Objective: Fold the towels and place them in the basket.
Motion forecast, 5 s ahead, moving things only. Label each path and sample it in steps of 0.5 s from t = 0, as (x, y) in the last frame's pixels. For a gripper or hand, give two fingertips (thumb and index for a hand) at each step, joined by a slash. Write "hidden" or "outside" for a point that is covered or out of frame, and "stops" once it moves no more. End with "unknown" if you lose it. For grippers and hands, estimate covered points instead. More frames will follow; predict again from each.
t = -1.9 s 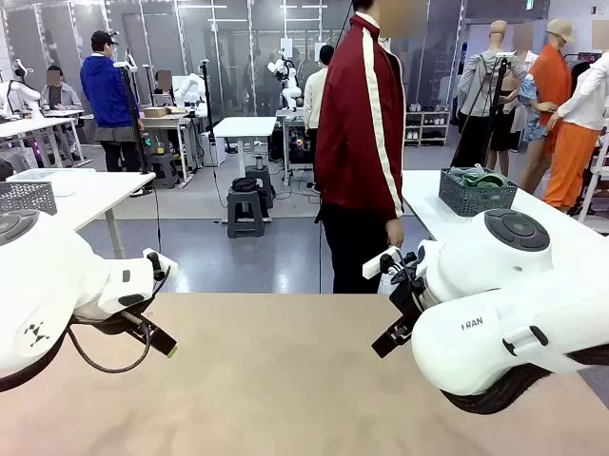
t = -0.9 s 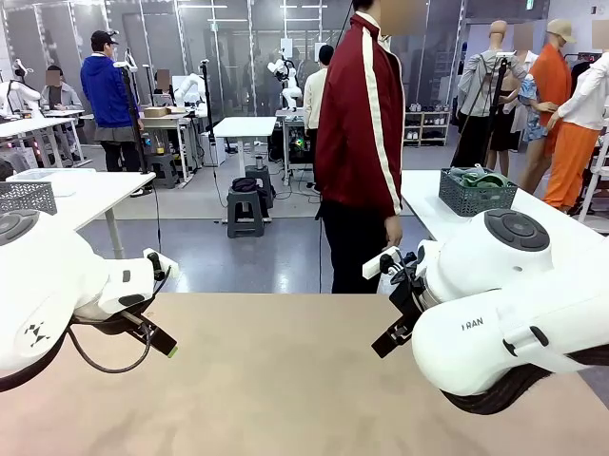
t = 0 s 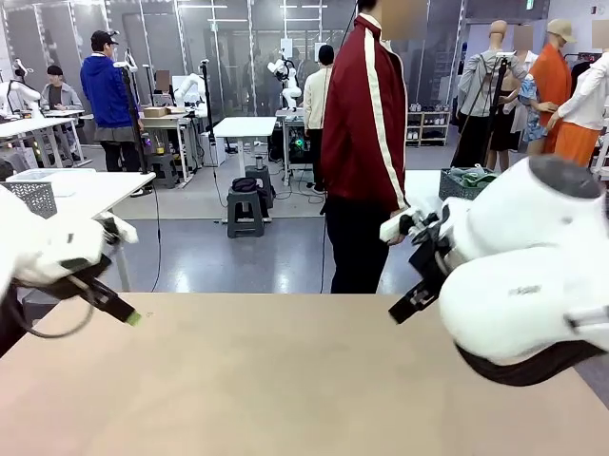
hand on the left: (404, 237)/(394, 244) (406, 235)/(395, 242) (406, 235)/(396, 242) (406, 236)/(395, 244) (405, 234)/(394, 242) (403, 231)/(392, 239) (401, 227)/(390, 235) (404, 228)/(393, 236) (444, 208)/(441, 219) (482, 188)/(485, 200) (475, 180)/(480, 193)
robot's left gripper: (137, 323)/(109, 301) (53, 283)/(27, 259) outside outside outside outside outside outside stops
robot's right gripper: (430, 295)/(395, 319) (497, 263)/(456, 288) (570, 259)/(523, 289) (570, 260)/(523, 290) (577, 244)/(529, 275) outside/(566, 209) outside outside outside outside outside

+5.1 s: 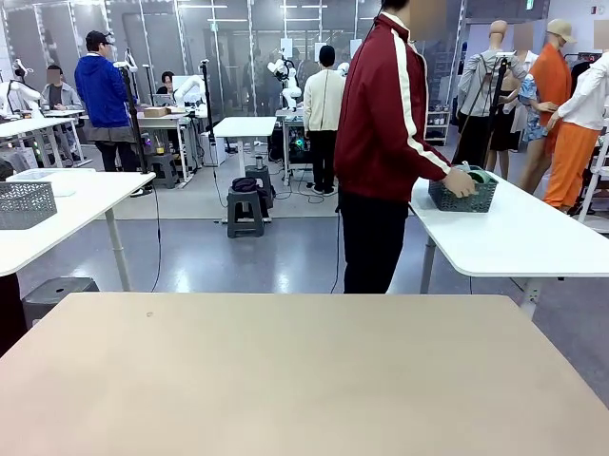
dark perforated basket: (462, 190) (447, 177) (463, 154) (476, 138) (481, 127) (481, 134) (474, 186) (524, 218) (558, 227) stops
green towel with loop: (464, 185) (449, 173) (458, 151) (462, 151) (453, 169) (449, 175) stops
light grey towel: (460, 181) (445, 171) (454, 153) (454, 151) (441, 160) (436, 177) (436, 177) hidden (436, 177) stops
green towel: (472, 178) (454, 167) (455, 149) (454, 163) (454, 183) stops
blue-grey towel: (461, 173) (444, 166) (446, 156) (448, 159) (446, 177) (451, 178) hidden hidden hidden hidden hidden
hand on the left: (470, 179)/(475, 192) (461, 164)/(463, 177) (469, 144)/(473, 154) (479, 130)/(485, 138) (482, 122)/(490, 128) (482, 126)/(490, 133) (482, 171)/(488, 184) (410, 220)/(407, 231) (348, 245)/(338, 251) (390, 239)/(381, 247) (424, 230)/(414, 238)
hand on the right: outside outside outside outside outside (455, 120)/(459, 117) (451, 158)/(457, 160) (485, 191)/(499, 188) (487, 197)/(503, 194) (450, 181)/(461, 176) (441, 157)/(448, 148)

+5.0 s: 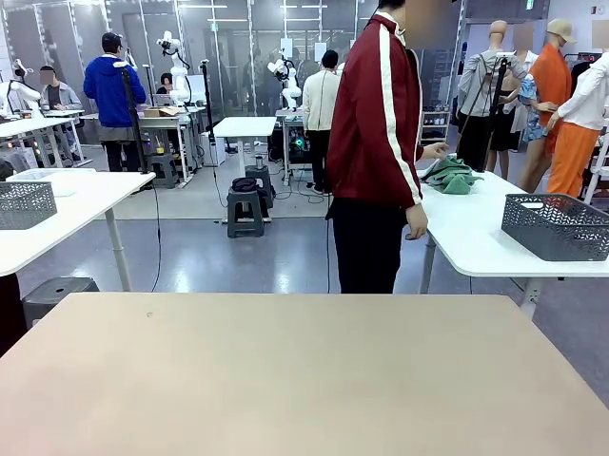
green towel with loop: (449, 176) (455, 164) (452, 144) (409, 184) (359, 215) (305, 238) (288, 247) (270, 317) (273, 380) (274, 390) (273, 389)
hand on the left: (424, 230)/(414, 238) (416, 236)/(406, 245) (433, 201)/(427, 213) (417, 178)/(413, 190) (368, 181)/(364, 192) (286, 211)/(279, 220) (226, 219)/(223, 228) (194, 229)/(186, 244) (210, 306)/(206, 320) (216, 315)/(212, 328) (217, 304)/(211, 314)
hand on the right: (441, 157)/(448, 148) (455, 136)/(460, 132) (448, 100)/(454, 98) (420, 137)/(425, 143) (373, 165)/(379, 172) (323, 185)/(332, 190) (331, 212)/(335, 220) (352, 230)/(354, 242) (351, 309)/(355, 322) (355, 306)/(359, 318) (361, 278)/(366, 289)

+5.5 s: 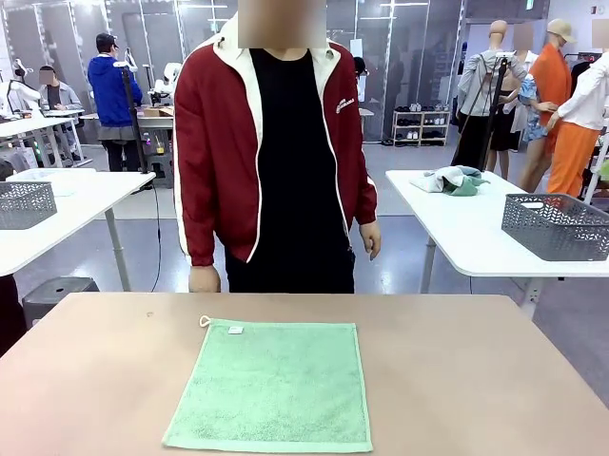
hand on the left: (218, 293)/(210, 301) (281, 295)/(271, 303) (315, 283)/(307, 292) (383, 242)/(375, 250) (408, 211)/(402, 221) (434, 180)/(429, 192) (454, 153)/(450, 166) (452, 142)/(451, 153) (451, 131)/(451, 140) (452, 138)/(452, 146) (457, 170)/(454, 180)
hand on the right: (366, 250)/(372, 259) (371, 225)/(378, 234) outside outside outside outside outside outside outside (447, 125)/(456, 123) outside
robot's left gripper: outside (94, 266)/(108, 223) (99, 334)/(128, 284) (91, 339)/(124, 288) (106, 367)/(134, 315) (135, 431)/(158, 378) (167, 452)/(185, 401) outside/(188, 410) outside/(182, 412) outside/(180, 416) outside/(180, 419)
robot's right gripper: outside/(605, 177) (455, 234)/(440, 286) (403, 321)/(403, 385) (400, 323)/(404, 388) (405, 359)/(409, 423) (389, 396)/(390, 454) (368, 420)/outside (356, 436)/outside (363, 445)/outside (365, 440)/outside (364, 436)/outside

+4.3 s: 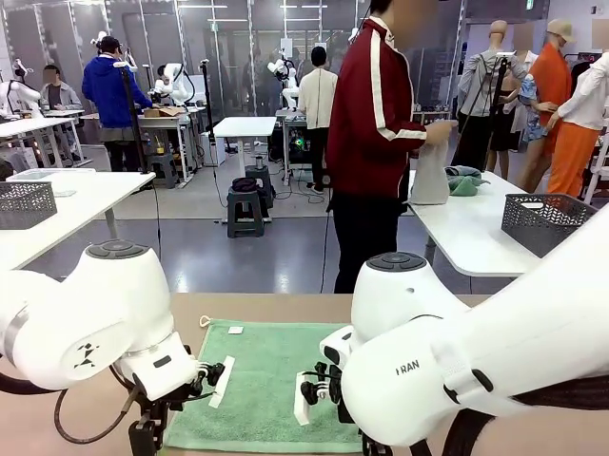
green towel with loop: (272, 388) (272, 388) (272, 388) (272, 388) (272, 388) (272, 388) (272, 389) (272, 389) (271, 389) (272, 377) (272, 365)
light grey towel: (430, 170) (432, 185) (446, 185) (477, 174) (454, 198) (449, 204) (450, 207) (450, 210) (447, 209) hidden hidden
hand on the left: (450, 124)/(451, 132) (455, 157)/(453, 166) (481, 153)/(480, 165) (485, 140)/(486, 152) (454, 178)/(448, 189) (469, 189)/(464, 202) (480, 204)/(474, 215) (483, 219)/(477, 227) (477, 219)/(469, 227) (471, 201)/(464, 210) (466, 184)/(459, 193)
robot's left gripper: outside/(180, 414) outside/(180, 418) outside/(180, 422) outside/(175, 424) (166, 449)/(174, 427) (170, 438)/(171, 435) (171, 439)/(172, 435) (171, 439)/(172, 435) (172, 434)/(174, 431) (173, 378)/(174, 375) (165, 353)/(166, 350)
robot's right gripper: (365, 442)/outside (364, 439)/outside (363, 438)/outside (364, 442)/outside (364, 446)/outside (363, 454)/outside (362, 453)/(362, 454) (362, 453)/(362, 454) (361, 446)/(361, 448) (361, 397)/(361, 399) (361, 371)/(361, 373)

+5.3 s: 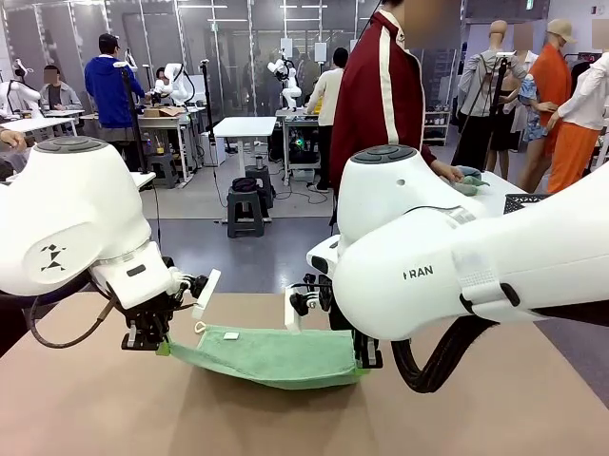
green towel with loop: (272, 358) (272, 358) (271, 356) (271, 351) stops
light grey towel: hidden hidden hidden hidden (462, 218) (480, 234) (491, 247) stops
hand on the left: (462, 174)/(456, 182) (462, 187)/(460, 195) outside outside outside (502, 230)/(496, 240) (511, 249)/(504, 260) (470, 251)/(463, 261) (417, 247)/(406, 256) (415, 240)/(400, 249) (408, 249)/(389, 256)
robot's left gripper: (165, 353)/(167, 350) (164, 352)/(166, 349) (165, 336)/(166, 334) (178, 318)/(179, 316) (186, 312)/(187, 310) (188, 314)/(189, 313) (194, 316)/(194, 315) (200, 312)/(200, 311) (194, 318)/(199, 312) (187, 303)/(193, 294) (173, 272)/(181, 263)
robot's right gripper: (361, 371)/(361, 373) (361, 370)/(361, 372) (363, 352)/(363, 353) (361, 331)/(362, 332) (360, 327)/(360, 327) (358, 327)/(358, 328) (352, 316)/(352, 317) (352, 316)/(352, 317) (351, 315)/(353, 323) (356, 297)/(359, 312) (330, 277)/(322, 288)

